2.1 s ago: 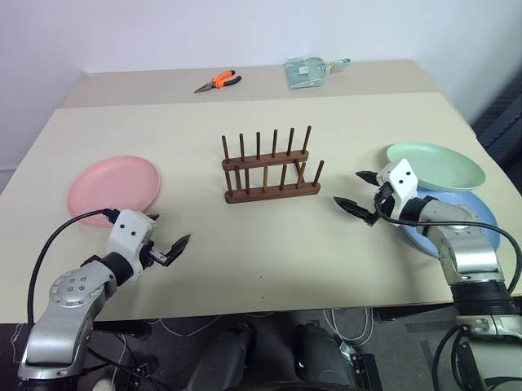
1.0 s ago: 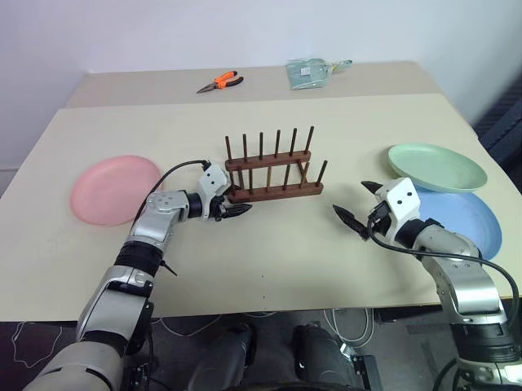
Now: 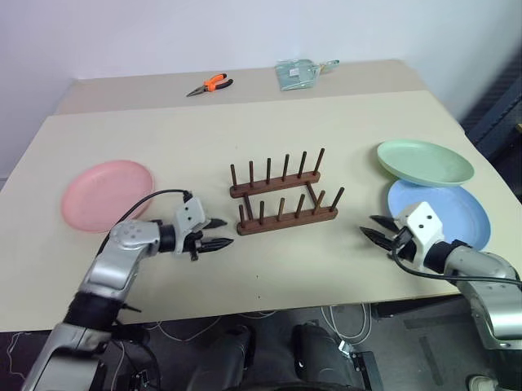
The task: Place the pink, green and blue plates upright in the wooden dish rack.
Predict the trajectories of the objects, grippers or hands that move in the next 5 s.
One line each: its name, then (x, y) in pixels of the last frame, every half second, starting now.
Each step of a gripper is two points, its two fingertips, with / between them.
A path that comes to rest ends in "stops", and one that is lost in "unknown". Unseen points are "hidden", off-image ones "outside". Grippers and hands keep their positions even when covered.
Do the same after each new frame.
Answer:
wooden dish rack: (285, 195) (296, 191) (292, 178) (287, 171) (284, 166) stops
pink plate: (108, 195) (120, 190) (118, 191) (115, 191) (116, 189) (152, 152) (255, 58) (285, 74) (310, 78) (323, 100) (324, 129)
green plate: (425, 163) (438, 168) (435, 167) (432, 167) stops
blue plate: (439, 217) (450, 223) (448, 222) (446, 222) (444, 221) stops
left gripper: (234, 239)/(228, 222) (267, 231)/(263, 228) (212, 217)/(207, 212) (145, 215)/(139, 207) (93, 213)/(87, 203) (121, 181)/(114, 174) (205, 68)/(202, 58) (226, 70)/(222, 59) (229, 144)/(215, 125) (254, 209)/(234, 185) (267, 226)/(249, 198)
right gripper: (359, 226)/(369, 216) (321, 222)/(326, 219) (310, 213)/(320, 202) (297, 217)/(312, 195) (287, 218)/(307, 189) (286, 203)/(306, 170) (269, 149)/(281, 106) (286, 131)/(284, 123) (306, 122)/(315, 115) (320, 122)/(339, 114) (325, 130)/(349, 117)

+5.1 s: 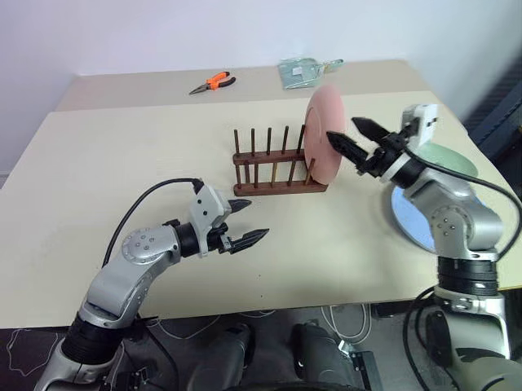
pink plate: (325, 134) (325, 134) (322, 134) (320, 134) (320, 134) (320, 134) (323, 134) (321, 134) (318, 133) (316, 133) (313, 132)
green plate: (430, 166) (436, 155) (444, 142) (389, 68) (307, 73) (285, 125) (285, 136) (283, 136) (279, 135) (277, 135) (274, 135)
blue plate: (441, 219) (443, 218) (441, 215) (439, 212) (440, 213) (440, 213) (443, 216) (443, 211) (415, 132) (371, 8) (242, 65)
left gripper: (270, 229)/(252, 201) (270, 233)/(253, 206) (271, 237)/(254, 209) (254, 225)/(235, 201) (234, 215)/(213, 195) (235, 217)/(214, 198) (242, 221)/(221, 200) (253, 224)/(233, 202) (249, 219)/(229, 197) (235, 208)/(214, 189) (211, 208)/(187, 193)
right gripper: (326, 131)/(352, 118) (380, 150)/(397, 136) (427, 173)/(432, 166) (376, 90)/(393, 88) (307, 77)/(324, 77) (275, 123)/(294, 116) (339, 120)/(373, 100) (390, 174)/(411, 159) (383, 133)/(395, 128) (365, 0)/(382, 0) (244, 28)/(257, 28)

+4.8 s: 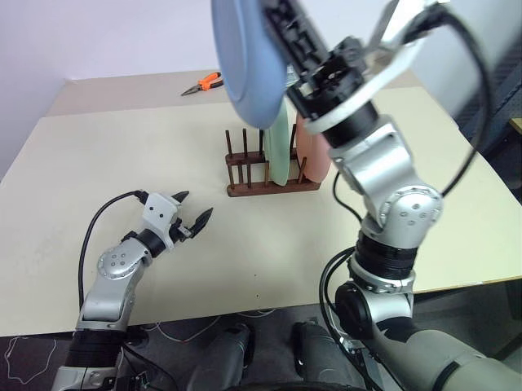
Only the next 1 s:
blue plate: (249, 37) (231, 107) (231, 139)
right gripper: (257, 0)/(273, 0) (223, 69)/(233, 69) (224, 93)/(233, 92)

